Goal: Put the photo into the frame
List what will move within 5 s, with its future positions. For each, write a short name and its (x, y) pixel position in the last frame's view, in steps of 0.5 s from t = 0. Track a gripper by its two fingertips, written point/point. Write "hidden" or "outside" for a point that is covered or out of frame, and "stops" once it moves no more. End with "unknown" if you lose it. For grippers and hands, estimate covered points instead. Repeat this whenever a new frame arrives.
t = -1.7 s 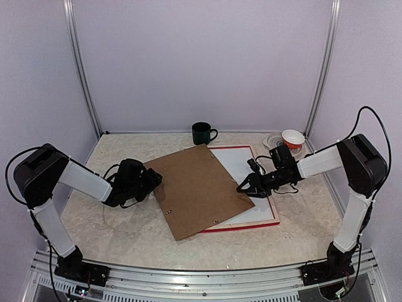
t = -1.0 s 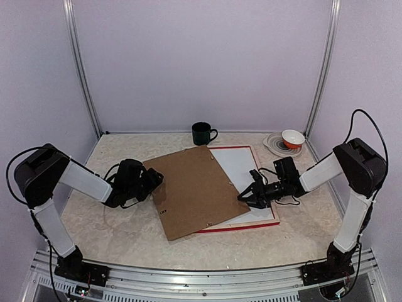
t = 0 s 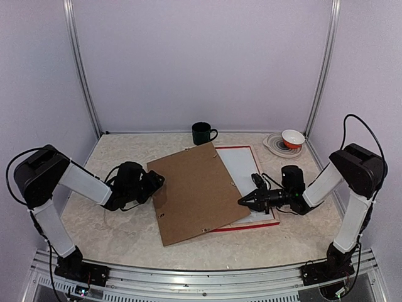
brown backing board: (194, 190) (206, 189) (213, 187) (217, 186) (221, 185) (223, 184) (223, 184) (223, 184) (223, 184) (223, 184) (216, 185)
robot's left gripper: (153, 189)/(164, 178) (153, 186)/(163, 175) (153, 184)/(164, 172) (155, 182)/(166, 170) (160, 173)/(173, 157) (162, 161)/(176, 144) (154, 161)/(166, 145) (153, 160)/(167, 145) (150, 166)/(165, 152) (158, 165)/(174, 152) (160, 166)/(176, 154)
robot's right gripper: (238, 203)/(238, 203) (247, 203)/(247, 203) (260, 199)/(260, 199) (263, 201)/(263, 201) (267, 178)/(278, 189) (278, 169)/(294, 181) (272, 160)/(290, 172) (269, 156)/(287, 165) (262, 168)/(279, 176) (255, 167)/(271, 175) (249, 165)/(263, 173)

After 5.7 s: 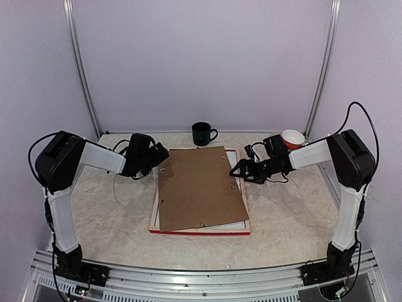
brown backing board: (198, 187) (198, 187) (198, 187) (197, 188) (197, 188) (196, 188) (191, 193) (188, 196) stops
robot's left gripper: (152, 164)/(168, 151) (155, 148)/(170, 134) (157, 153)/(172, 141) (160, 158)/(175, 146) (163, 159)/(177, 148) (163, 160)/(178, 148) (166, 165)/(181, 152) (169, 166)/(183, 154) (165, 160)/(180, 148) (166, 168)/(181, 155) (168, 171)/(183, 158)
robot's right gripper: (230, 173)/(244, 179) (234, 161)/(250, 166) (223, 159)/(240, 163) (220, 164)/(239, 167) (215, 166)/(233, 169) (211, 168)/(228, 172) (215, 172)/(228, 181) (220, 170)/(229, 182) (215, 172)/(228, 184) (212, 178)/(228, 188) (215, 177)/(231, 189)

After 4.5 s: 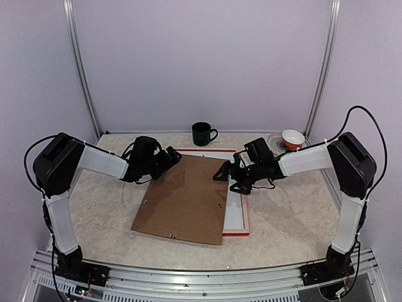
brown backing board: (187, 197) (187, 197) (187, 197) (186, 197) (186, 197) (185, 196) (186, 196) (192, 195) (196, 192) stops
robot's left gripper: (166, 168)/(181, 156) (168, 171)/(183, 158) (156, 173)/(171, 159) (155, 178)/(172, 164) (157, 177)/(173, 163) (158, 177)/(174, 163) (164, 139)/(182, 126) (153, 166)/(172, 154) (161, 171)/(181, 160) (164, 190)/(188, 188) (165, 211)/(188, 217)
robot's right gripper: (213, 178)/(229, 189) (215, 177)/(231, 189) (211, 181)/(228, 193) (210, 179)/(226, 192) (209, 183)/(219, 196) (211, 187)/(212, 188) (211, 187)/(211, 187) (220, 180)/(220, 180) (226, 178)/(226, 178) stops

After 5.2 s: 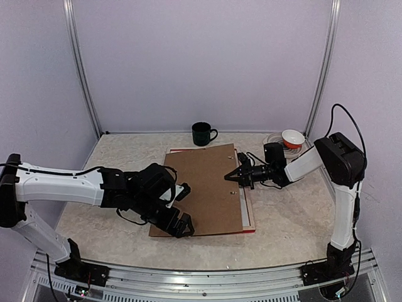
brown backing board: (199, 191) (199, 191) (199, 191) (199, 191) (199, 191) (199, 191) (199, 191) (201, 190) (205, 188) (207, 182) (209, 182)
robot's left gripper: (172, 223)/(193, 233) (182, 233)/(200, 244) (188, 237)/(206, 249) (193, 232)/(211, 244) (193, 234)/(211, 246) (192, 237)/(211, 249) (182, 232)/(202, 246) (156, 188)/(179, 192) (140, 193)/(163, 190) (142, 191)/(164, 186) (144, 188)/(166, 182)
robot's right gripper: (226, 178)/(226, 178) (226, 178)/(226, 178) (226, 178)/(226, 178) (226, 178)/(226, 178) (226, 178)/(226, 178) (226, 178)/(226, 178) (226, 178)/(226, 178) (228, 177)/(228, 177) (233, 174)/(233, 174) (234, 167)/(234, 167) (235, 168)/(235, 168)

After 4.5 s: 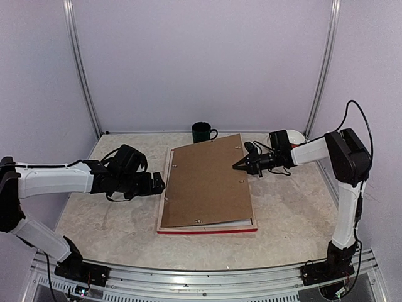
robot's left gripper: (142, 191)/(164, 186) (144, 189)/(166, 182) (147, 189)/(168, 181) (152, 191)/(173, 182) (159, 197)/(179, 189) (161, 196)/(181, 188) (162, 196)/(182, 188) (163, 196)/(182, 188) (163, 197)/(182, 188) (163, 197)/(182, 188) (161, 183)/(181, 175)
robot's right gripper: (234, 167)/(234, 167) (235, 168)/(235, 168) (234, 167)/(234, 167) (233, 168)/(233, 168) (232, 168)/(232, 168) (230, 172)/(233, 176) (231, 171)/(236, 177) (228, 171)/(236, 175) (231, 173)/(242, 176) (233, 167)/(246, 170) (229, 172)/(243, 174)

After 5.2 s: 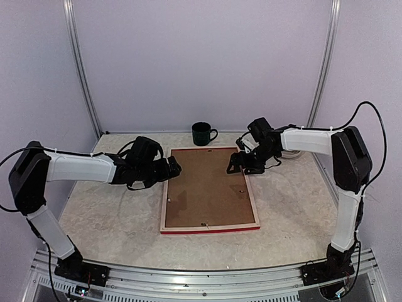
robot's left gripper: (160, 177)/(180, 169) (157, 175)/(177, 168) (158, 182)/(178, 176) (157, 183)/(175, 178) stops
robot's right gripper: (228, 171)/(245, 173) (232, 165)/(249, 165) (233, 165)/(251, 164) (238, 161)/(253, 160) (236, 161)/(251, 160) stops

